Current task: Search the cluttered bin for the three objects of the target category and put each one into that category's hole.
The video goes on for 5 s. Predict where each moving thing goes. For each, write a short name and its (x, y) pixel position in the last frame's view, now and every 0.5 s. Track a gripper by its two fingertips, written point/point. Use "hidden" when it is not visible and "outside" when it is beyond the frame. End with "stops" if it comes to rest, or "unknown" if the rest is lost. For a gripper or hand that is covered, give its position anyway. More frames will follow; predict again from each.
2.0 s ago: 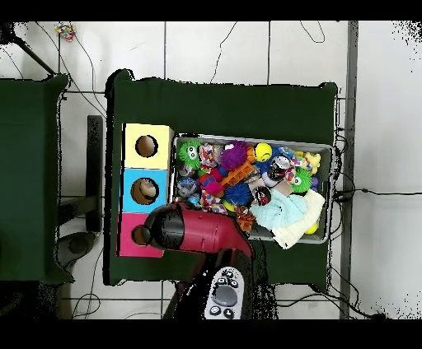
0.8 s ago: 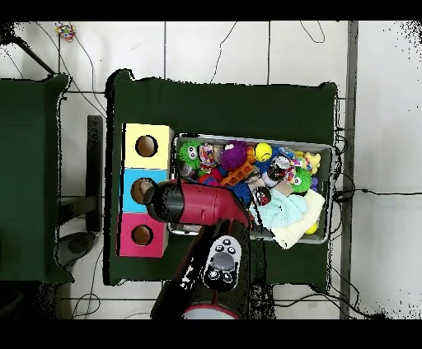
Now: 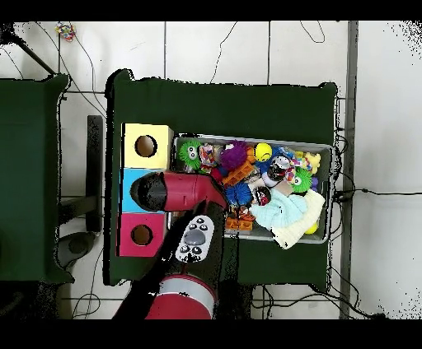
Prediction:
gripper: (186, 179)/(198, 179) (187, 178)/(199, 179) (195, 170)/(207, 171) (202, 164)/(214, 165) (187, 173)/(198, 173) (181, 180)/(194, 180) (191, 178)/(204, 179) (191, 185)/(203, 186) (190, 192)/(201, 193) (189, 193)/(201, 193) (193, 192)/(204, 193)

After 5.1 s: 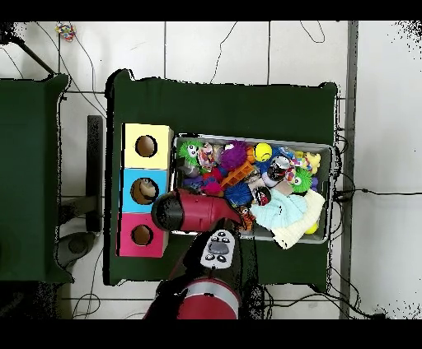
blue patterned fabric pouch: (189, 190) hidden hidden hidden hidden hidden hidden (192, 198) stops
gripper: (195, 192)/(207, 193) (201, 193)/(201, 193) (201, 193)/(201, 193) (201, 189)/(201, 189) (199, 184)/(206, 185) (197, 184)/(209, 185) (195, 190)/(207, 191) (192, 194)/(204, 195) (190, 192)/(202, 193) (194, 192)/(206, 192) (205, 190)/(205, 190)

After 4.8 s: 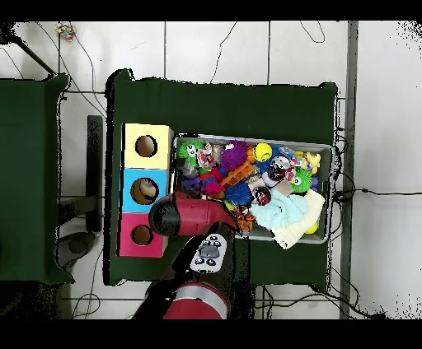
gripper: (196, 192)/(208, 193) (206, 190)/(206, 190) (206, 192)/(206, 192) (203, 188)/(203, 188) (202, 184)/(202, 184) (197, 187)/(199, 187) (191, 188)/(204, 189) (192, 189)/(204, 190) (192, 197)/(204, 197) (193, 193)/(204, 193) (193, 193)/(204, 193)

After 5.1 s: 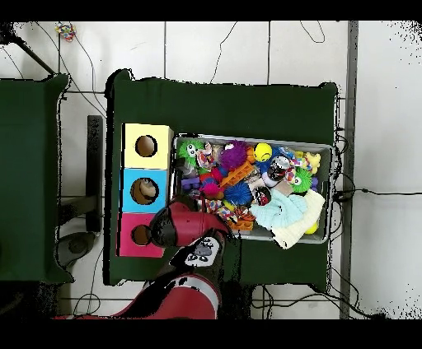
blue patterned fabric pouch: (192, 200) (192, 200) (192, 200) (193, 200) (193, 203) (189, 211) (177, 219) (168, 221) (164, 209) (163, 194) (162, 188)
gripper: (193, 193)/(204, 193) (193, 193)/(204, 193) (195, 194)/(206, 195) (195, 195)/(206, 195) (194, 199)/(204, 200) (188, 208)/(199, 209) (175, 216)/(186, 217) (166, 219)/(176, 219) (164, 207)/(174, 207) (162, 189)/(172, 189) (159, 183)/(168, 183)

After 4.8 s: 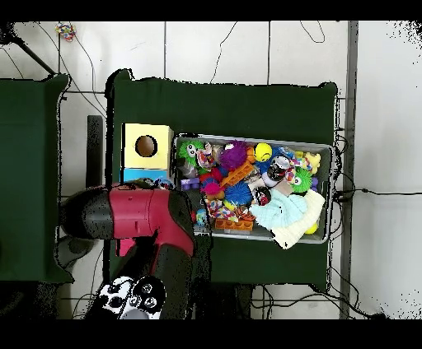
blue patterned fabric pouch: (163, 188) (161, 188) (161, 188) (173, 185) (177, 184) (169, 180) (165, 179) (164, 181) (162, 183) (157, 183) (150, 183)
gripper: (162, 184)/(172, 184) (158, 185)/(168, 185) (162, 184)/(171, 184) (175, 181)/(184, 182) (179, 182)/(187, 182) (169, 177)/(179, 178) (164, 176)/(174, 177) (163, 178)/(172, 178) (162, 179)/(170, 179) (157, 178)/(165, 178) (149, 179)/(157, 179)

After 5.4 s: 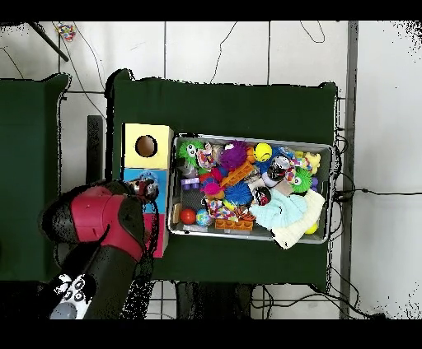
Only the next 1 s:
gripper: (145, 178)/(153, 177) (143, 174)/(151, 175) (146, 165)/(155, 166)

